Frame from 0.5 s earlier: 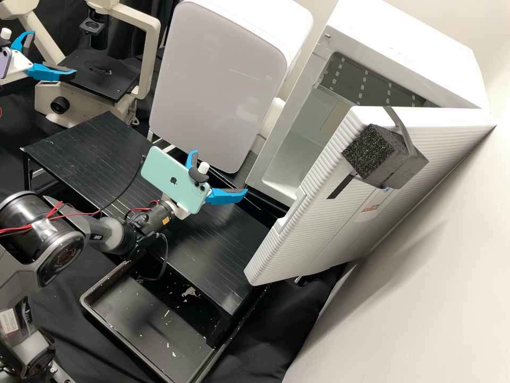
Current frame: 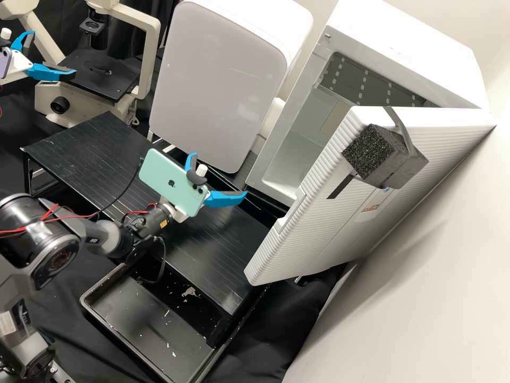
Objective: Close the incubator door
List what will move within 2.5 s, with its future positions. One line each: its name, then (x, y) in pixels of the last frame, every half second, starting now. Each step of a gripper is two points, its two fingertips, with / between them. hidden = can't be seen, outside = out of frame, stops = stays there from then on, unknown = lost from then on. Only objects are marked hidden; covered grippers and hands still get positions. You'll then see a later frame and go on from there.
white ribbed incubator door: (367, 191) (367, 191) (366, 190) (365, 187) (364, 166) (363, 146)
right gripper: (196, 153)/(246, 192) (211, 166)/(257, 228) (229, 180)/(269, 251) (247, 195)/(283, 264) (231, 175)/(273, 237) (208, 148)/(258, 203)

